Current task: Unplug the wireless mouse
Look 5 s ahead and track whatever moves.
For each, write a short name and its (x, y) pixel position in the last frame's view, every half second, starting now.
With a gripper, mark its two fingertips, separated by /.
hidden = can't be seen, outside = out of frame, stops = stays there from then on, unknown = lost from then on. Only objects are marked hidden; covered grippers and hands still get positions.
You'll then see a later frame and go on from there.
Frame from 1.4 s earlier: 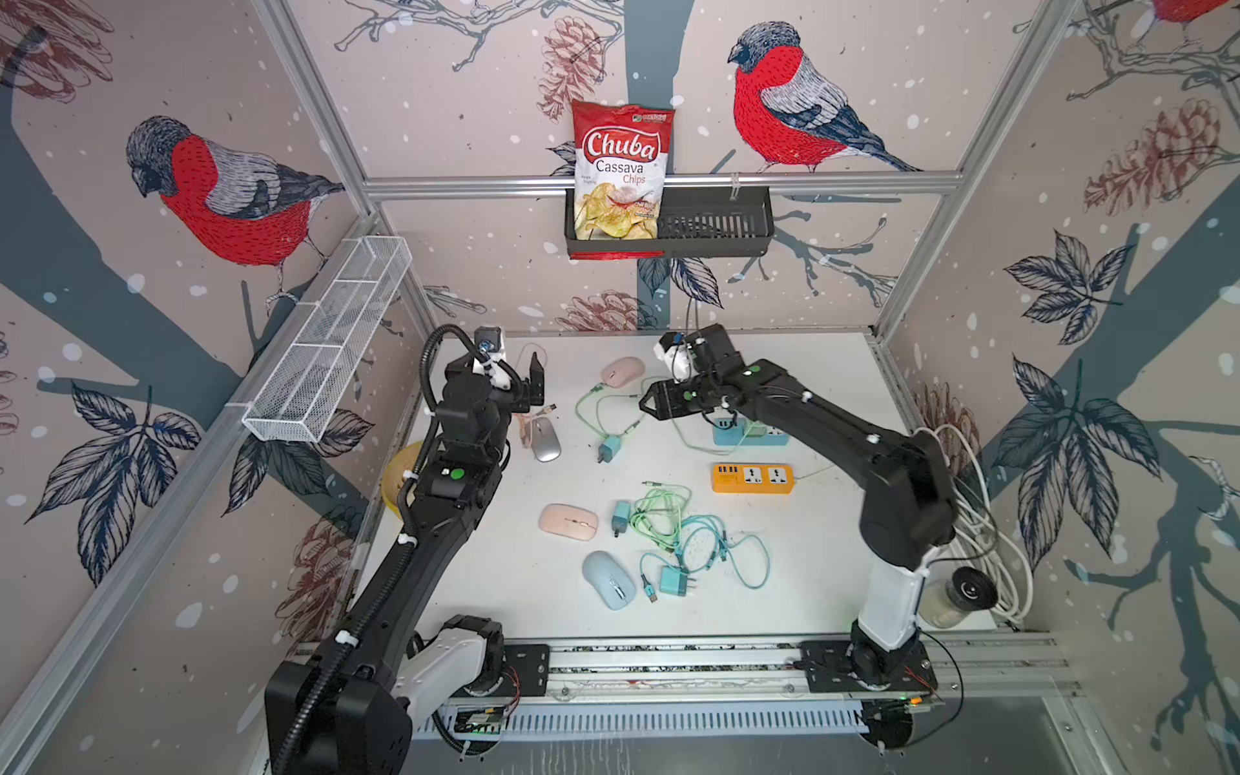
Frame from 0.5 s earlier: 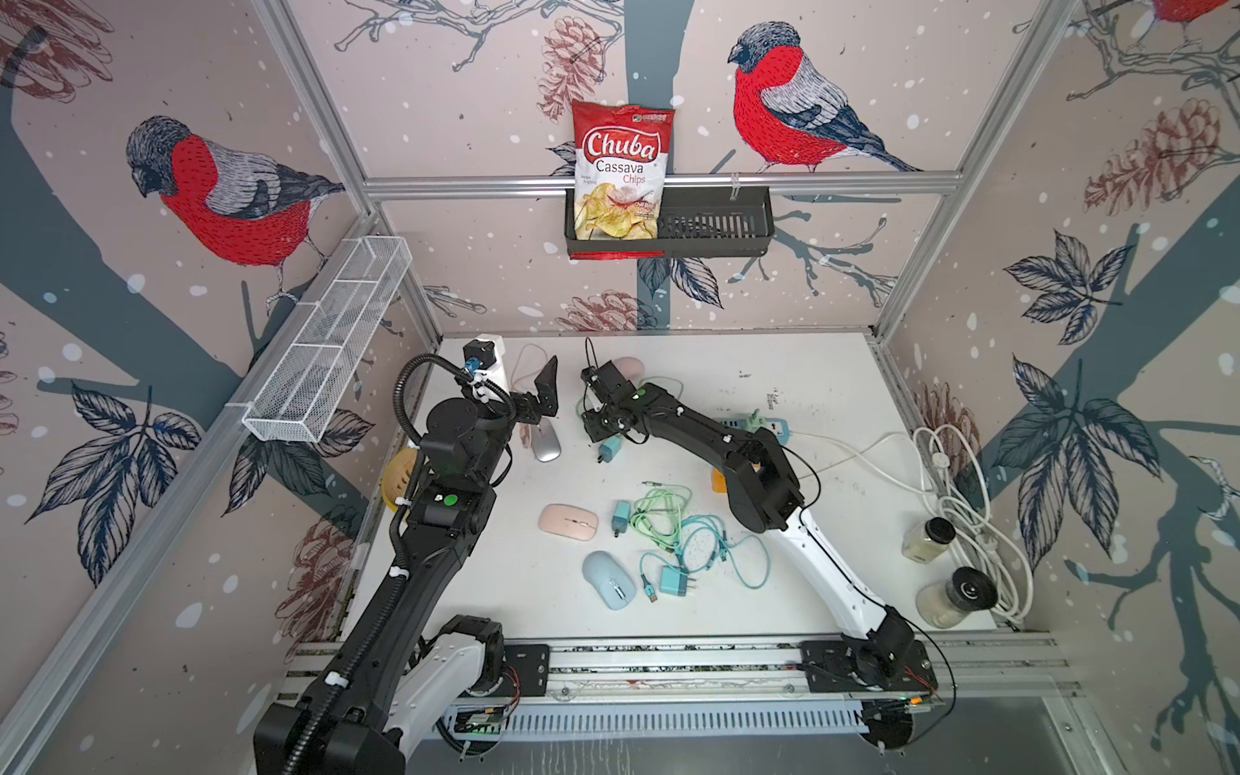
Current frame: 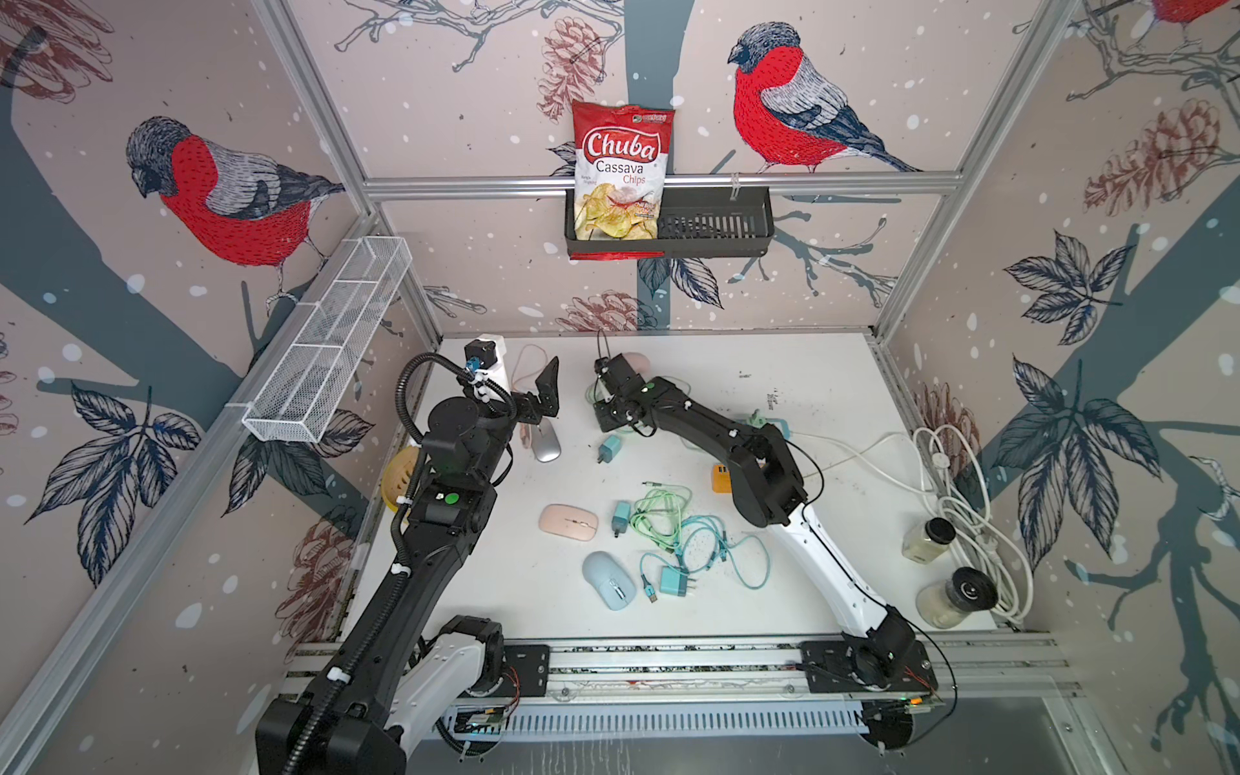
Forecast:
pink wireless mouse: (628, 368) hidden hidden hidden hidden (670, 397) (668, 402) (665, 404) (663, 403) hidden hidden
light green charging cable: (635, 415) (649, 424) (663, 434) (674, 442) (676, 440) (676, 440) (674, 443) (672, 446) (673, 446) stops
robot's left gripper: (500, 352)/(555, 359) (504, 355)/(558, 361) (509, 357)/(561, 363) (509, 357)/(561, 364) (509, 356)/(561, 364) (508, 356)/(561, 364) (509, 356)/(561, 364) (511, 357)/(562, 365) (511, 356)/(563, 365) (511, 357)/(563, 365) (531, 355)/(577, 366)
robot's right gripper: (608, 414)/(609, 413) (658, 422)/(659, 422) (662, 440)/(684, 434) (648, 391)/(686, 392) (658, 383)/(695, 386) (653, 368)/(690, 370) (652, 366)/(685, 372) (652, 395)/(686, 399) (645, 402)/(675, 406) (647, 406)/(671, 407) (659, 390)/(684, 388)

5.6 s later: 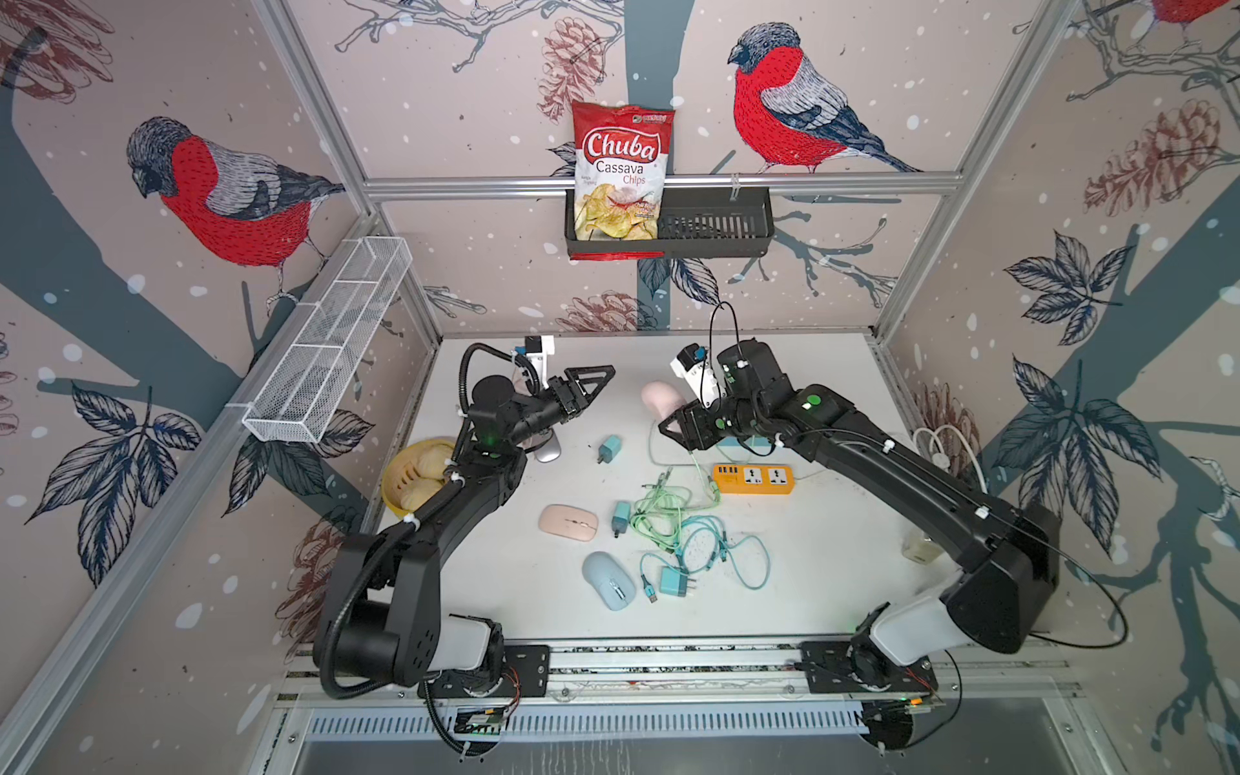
pink wireless mouse: (663, 401) (647, 401) (638, 399) (624, 397) (614, 393) (616, 393) (608, 382) (613, 385) (626, 396) stops
robot's left gripper: (604, 380)/(613, 369) (648, 399)/(640, 379) (647, 400)/(644, 384) (644, 401)/(647, 393) (608, 376)/(609, 367) (614, 379)/(616, 369) (597, 365)/(600, 356) (622, 383)/(627, 373) (627, 394)/(635, 386) (615, 395)/(635, 378) (589, 363)/(620, 353)
robot's right gripper: (660, 428)/(681, 416) (646, 433)/(666, 417) (635, 430)/(657, 411) (630, 431)/(663, 404) (645, 444)/(666, 424) (636, 424)/(637, 423) (663, 444)/(665, 443) (682, 435)/(684, 434) (690, 437)/(692, 436) (696, 444)/(699, 442) (732, 412)/(765, 410)

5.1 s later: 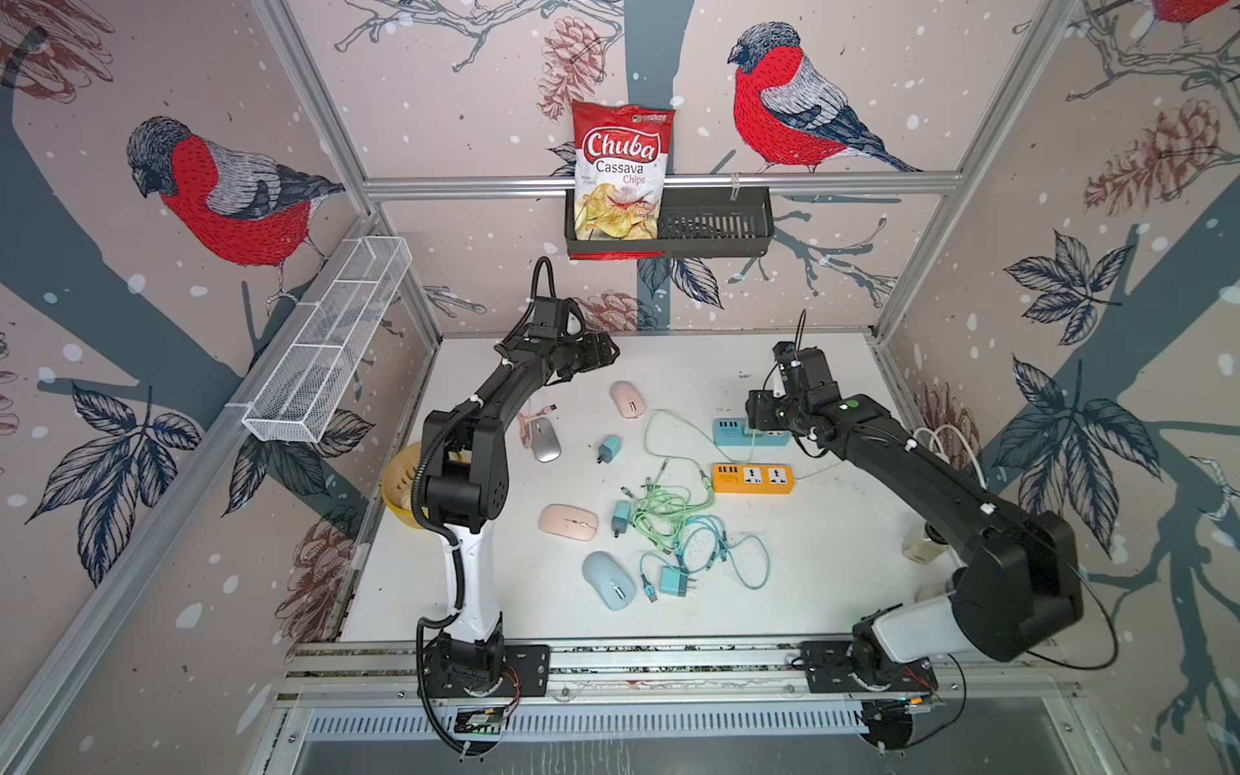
green USB charger plug: (752, 422) (752, 422) (752, 422) hidden hidden hidden hidden (728, 401) (698, 426) (687, 419) (679, 411)
robot's left gripper: (589, 361)/(619, 351) (641, 381)/(667, 379) (688, 398)/(713, 409) (690, 418)/(716, 430) (693, 420)/(721, 432) (698, 417)/(724, 428) (695, 415)/(723, 426) (677, 402)/(703, 440) (680, 402)/(697, 444) (686, 412)/(692, 425) (669, 408)/(676, 422)
robot's right gripper: (745, 407)/(778, 406) (757, 427)/(787, 431) (746, 415)/(774, 419) (745, 422)/(762, 423) (744, 422)/(762, 424) (743, 421)/(761, 423) (745, 397)/(764, 399) (725, 394)/(742, 394) (675, 431)/(687, 426) (670, 423)/(684, 418) (698, 421)/(709, 417)

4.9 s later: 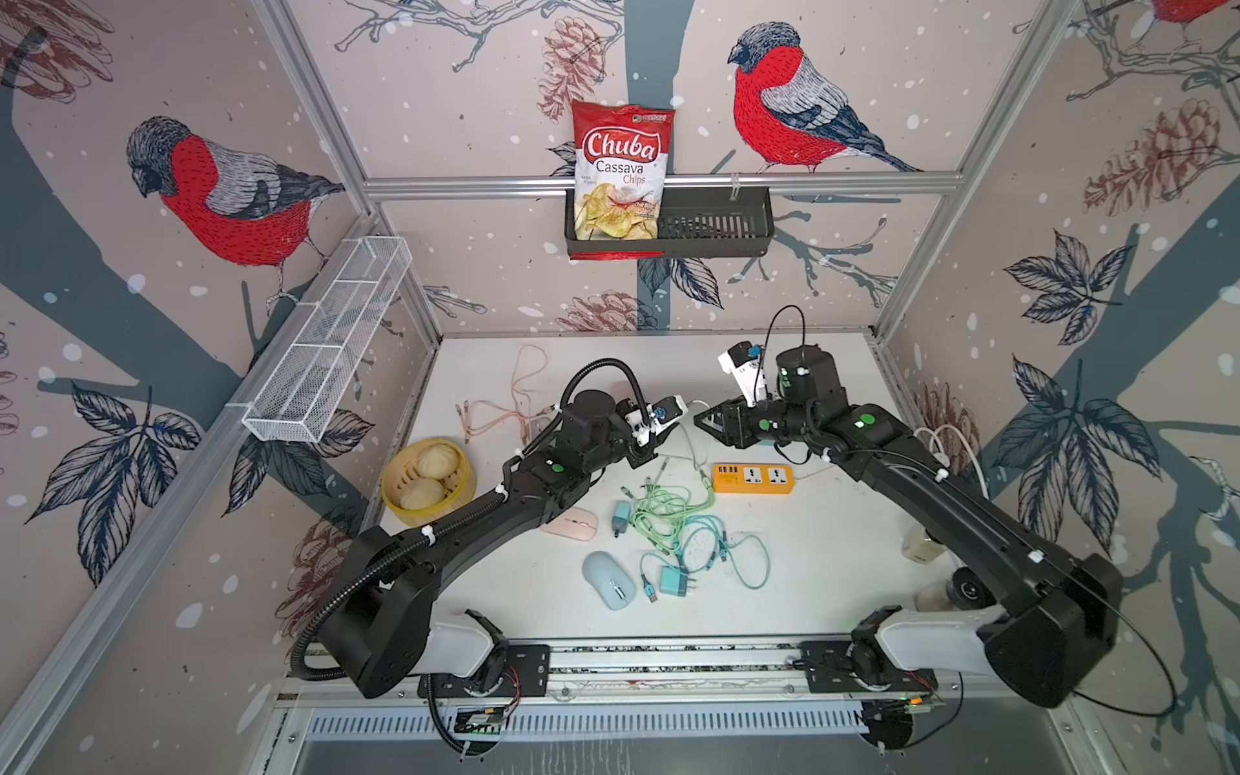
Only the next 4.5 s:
green USB charger plug: (678, 411) (681, 416) (684, 419) (683, 409) (661, 379) (649, 360) hidden (657, 453) stops
robot's left gripper: (669, 408)/(677, 423) (674, 420)/(680, 435) (675, 420)/(682, 435) (674, 415)/(680, 430) (639, 377)/(649, 388) (626, 373)/(637, 382) (644, 430)/(652, 440) (632, 413)/(661, 446) (528, 419)/(580, 422) (462, 451)/(517, 442)
robot's right gripper: (694, 420)/(707, 416) (692, 420)/(699, 417) (688, 421)/(689, 421) (725, 382)/(727, 382) (717, 378)/(720, 378) (676, 415)/(683, 415) (736, 408)/(778, 414) (811, 404)/(857, 421) (842, 426)/(892, 446) (838, 440)/(889, 458)

